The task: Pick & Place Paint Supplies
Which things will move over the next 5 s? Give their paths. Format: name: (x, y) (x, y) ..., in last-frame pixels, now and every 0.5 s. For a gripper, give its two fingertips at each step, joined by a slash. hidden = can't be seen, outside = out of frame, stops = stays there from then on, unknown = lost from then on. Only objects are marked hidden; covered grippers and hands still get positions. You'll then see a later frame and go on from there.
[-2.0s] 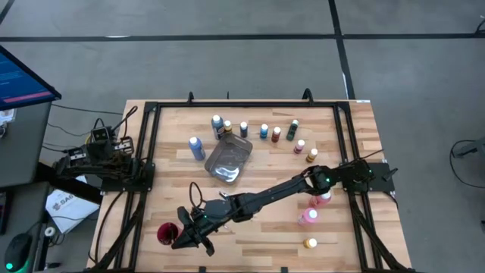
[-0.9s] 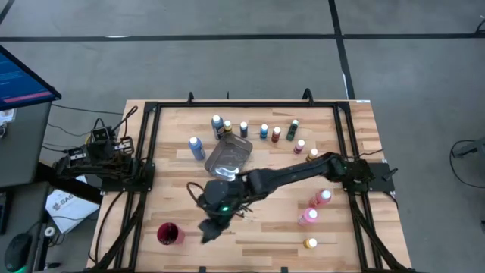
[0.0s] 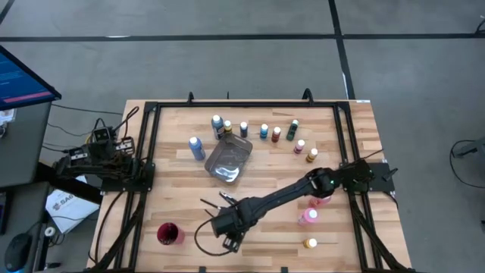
robot's right gripper: (236, 236)/(240, 227) (231, 235)/(236, 226) (227, 237)/(231, 230) (220, 263)/(223, 258) (235, 241)/(237, 234) (235, 229)/(239, 220) (229, 234)/(234, 224) (229, 236)/(234, 227) (232, 232)/(236, 224) (233, 228)/(236, 224) (235, 224)/(235, 224)

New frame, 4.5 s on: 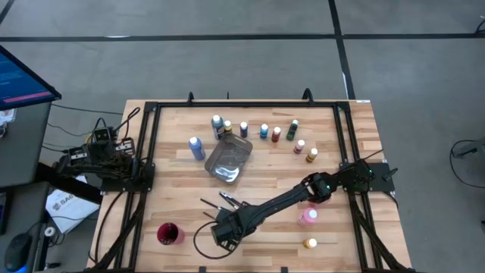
thin dark paintbrush: (218, 223) (214, 226) (211, 230) (185, 240) (183, 238) (177, 238) (175, 238) (173, 237) (171, 236) stops
robot's right gripper: (233, 228)/(236, 224) (235, 224)/(235, 224) (231, 231)/(231, 231) (203, 249)/(203, 249) (196, 248)/(196, 248) (188, 251)/(188, 251) (185, 246)/(186, 246) (180, 239)/(185, 239) (235, 210)/(237, 204) (246, 216)/(249, 204) (250, 223)/(252, 213)

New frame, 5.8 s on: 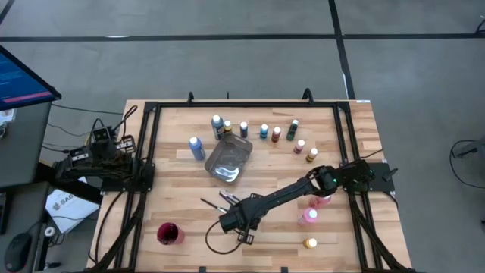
brown-handled paintbrush: (235, 215) hidden (189, 227) (184, 232) (179, 236) (174, 240) (172, 239) stops
robot's right gripper: (254, 224)/(254, 223) (254, 224)/(254, 224) (202, 248)/(202, 248) (188, 258)/(188, 258) (186, 257)/(186, 257) (181, 251)/(181, 251) (178, 246)/(180, 248) (185, 238)/(190, 238) (232, 219)/(235, 211) (226, 208)/(230, 196) (228, 215)/(232, 204)

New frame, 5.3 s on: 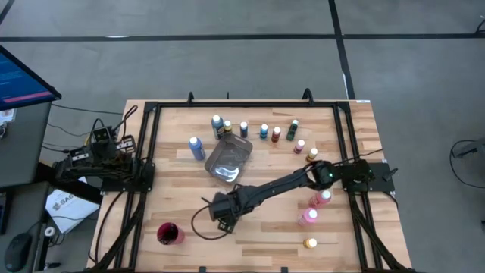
brown-handled paintbrush: hidden hidden (231, 211) (231, 211) (230, 212) hidden (199, 231) (180, 228) (174, 245) (171, 239) (168, 238)
robot's right gripper: (226, 216)/(231, 204) (240, 221)/(244, 211) (244, 224)/(247, 212) (240, 221)/(242, 210) (246, 222)/(246, 216) (249, 219)/(249, 218) (212, 244)/(212, 244) (191, 246)/(191, 246) (182, 260)/(182, 260) (176, 248)/(177, 248) (174, 243)/(177, 247)

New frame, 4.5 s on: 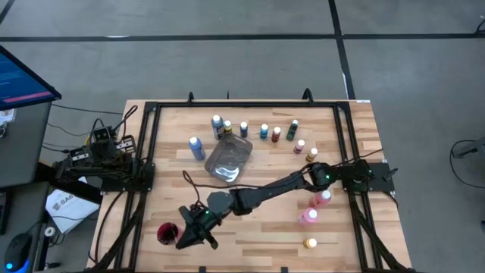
dark paintbrush with silver ferrule: (210, 212) (210, 212) (210, 212) (210, 212) (210, 212) (210, 212) (210, 212) (212, 212) (203, 217) (179, 224) (169, 237)
robot's right gripper: (176, 248)/(177, 248) (174, 243)/(177, 247) (206, 239)/(210, 236) (227, 217)/(232, 209) (222, 227)/(229, 218) (217, 223)/(223, 213) (219, 225)/(225, 215) (228, 219)/(229, 218) (222, 227)/(222, 226) (188, 241)/(188, 241) (178, 257)/(178, 257)

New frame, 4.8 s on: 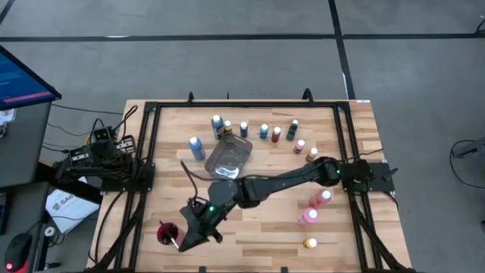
black-handled paintbrush: hidden (242, 192) (242, 192) hidden (242, 192) (242, 192) (242, 192) (238, 201) (226, 213) (216, 223) (209, 227)
slim light-tipped paintbrush: hidden hidden hidden hidden (241, 193) (241, 193) (241, 193) (234, 201) (220, 210) (202, 216) (190, 219)
robot's right gripper: (180, 251)/(180, 251) (174, 251)/(174, 251) (176, 248)/(177, 249) (172, 238)/(176, 241) (229, 212)/(232, 207) (247, 195)/(250, 186) (247, 188)/(249, 181) (246, 207)/(247, 201) (237, 220)/(239, 213) (206, 211)/(210, 204) (200, 219)/(204, 211)

